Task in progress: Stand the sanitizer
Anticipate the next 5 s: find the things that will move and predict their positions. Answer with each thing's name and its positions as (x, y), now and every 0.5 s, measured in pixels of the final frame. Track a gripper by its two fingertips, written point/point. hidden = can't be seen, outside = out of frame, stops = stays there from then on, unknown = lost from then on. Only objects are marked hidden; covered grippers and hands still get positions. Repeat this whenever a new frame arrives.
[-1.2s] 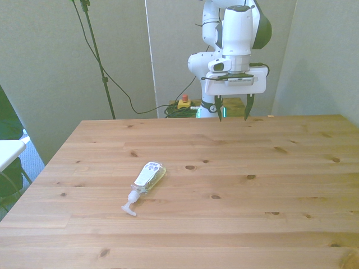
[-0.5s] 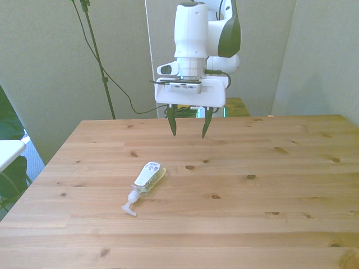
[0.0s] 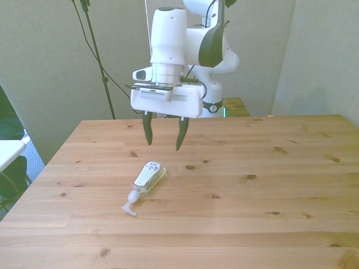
clear sanitizer pump bottle: (145, 184) (145, 184) (145, 184) (145, 184) (145, 185) (146, 185) (156, 181) (167, 177) (177, 184) (187, 200) (191, 205)
robot gripper: (150, 145)/(177, 151) (125, 182)/(150, 192) (118, 197)/(142, 209) (118, 198)/(140, 209) (121, 199)/(134, 207) (124, 199)/(133, 204) (133, 185)/(142, 191) (143, 172)/(152, 179) (153, 174)/(162, 181) (164, 185)/(174, 193) (172, 188)/(182, 197)

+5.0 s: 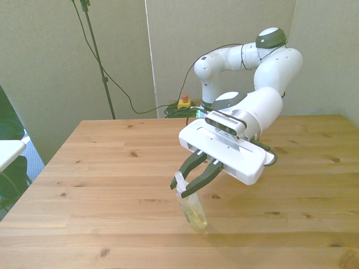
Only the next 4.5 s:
clear sanitizer pump bottle: (191, 205) (189, 205) (187, 206) (185, 207) (183, 208) stops
robot gripper: (172, 188)/(182, 197) (171, 189)/(183, 200) (170, 190)/(184, 202) (172, 187)/(190, 200) (179, 177)/(203, 192) (185, 167)/(216, 183) (206, 161)/(239, 174) (247, 160)/(280, 163) (235, 141)/(266, 143) (224, 122)/(251, 123)

